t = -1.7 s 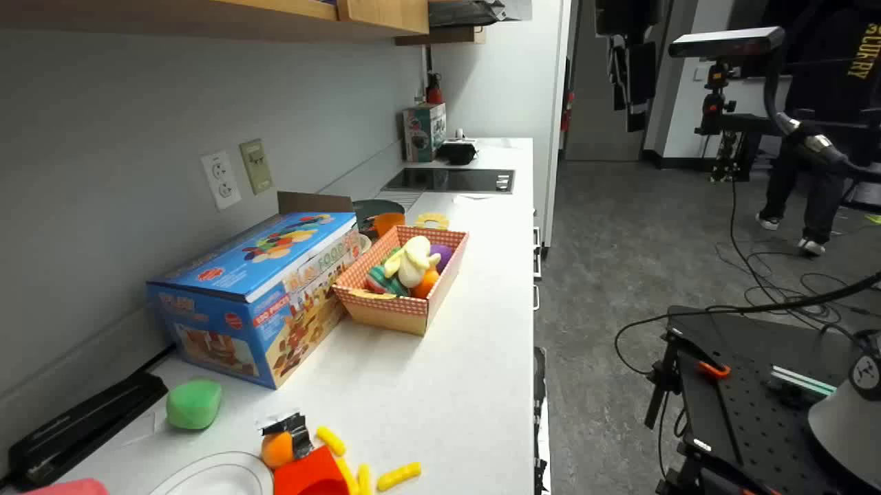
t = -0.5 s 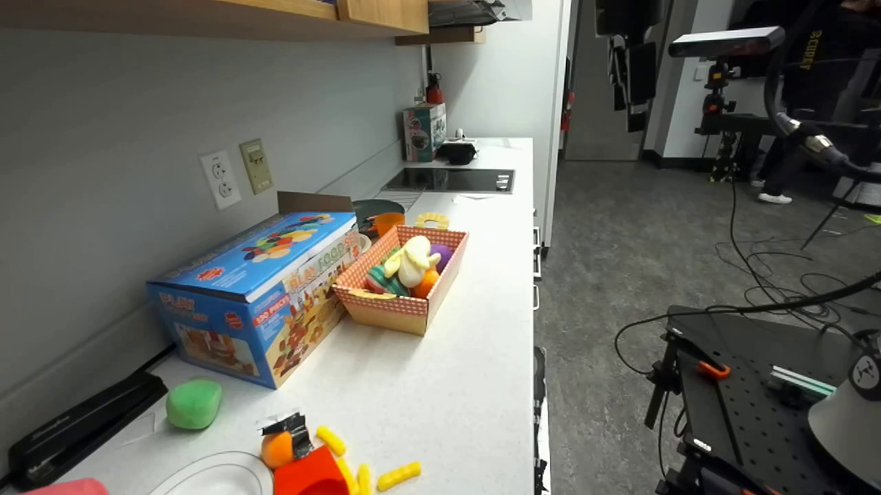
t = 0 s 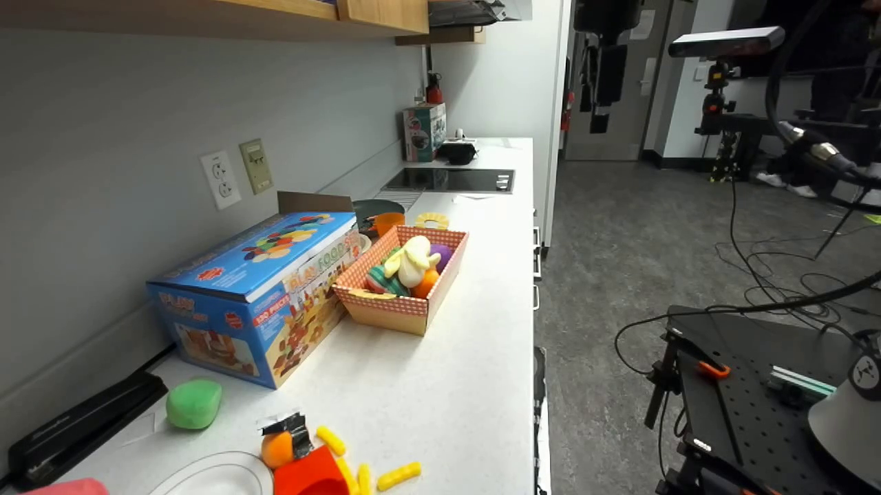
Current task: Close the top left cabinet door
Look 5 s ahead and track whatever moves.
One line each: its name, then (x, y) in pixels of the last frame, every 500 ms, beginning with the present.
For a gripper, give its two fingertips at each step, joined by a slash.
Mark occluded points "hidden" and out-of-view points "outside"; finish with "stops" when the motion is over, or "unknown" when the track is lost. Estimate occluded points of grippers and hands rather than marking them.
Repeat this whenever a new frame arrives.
black robot gripper: (585, 111)/(599, 132) (581, 111)/(594, 133) (579, 109)/(592, 132) (587, 102)/(601, 124) (594, 93)/(611, 115) (608, 67)/(635, 88) (622, 43)/(659, 60) outside outside outside outside

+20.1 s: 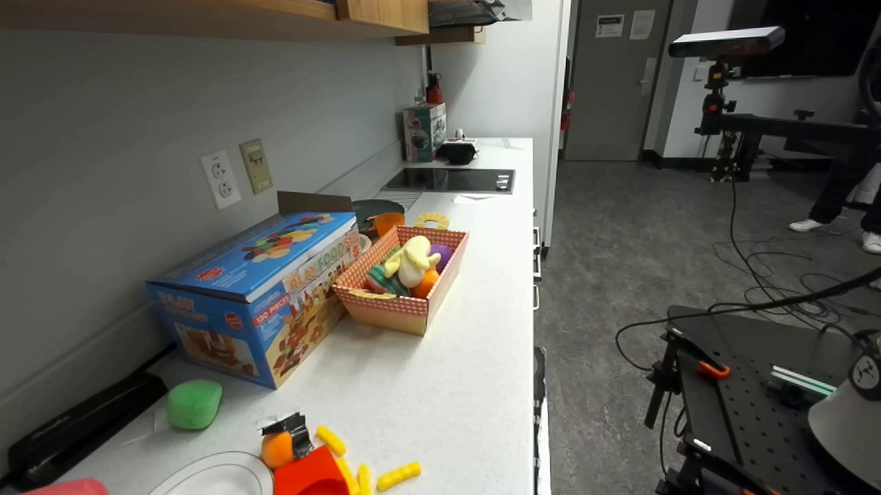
wooden cabinet door: hidden hidden hidden (438, 3) (422, 4) (392, 4) (400, 4) hidden hidden hidden hidden

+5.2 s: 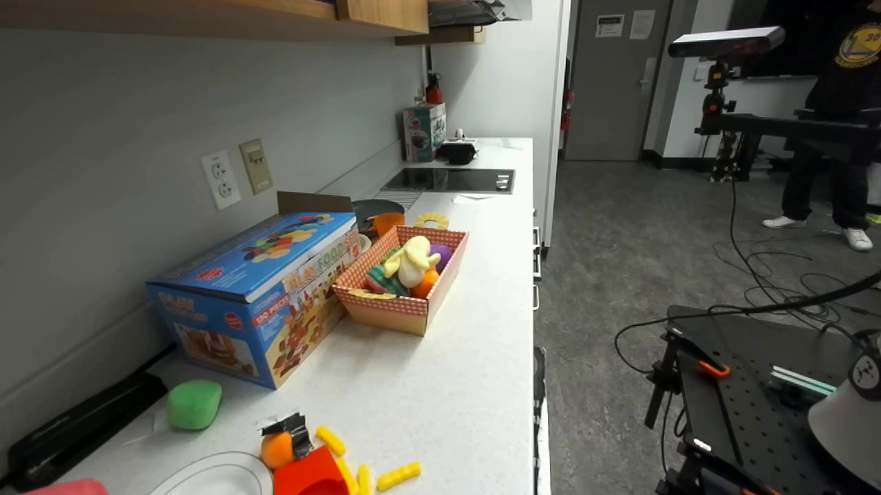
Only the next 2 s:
wooden cabinet door: hidden hidden (405, 4) (355, 5) (306, 5)

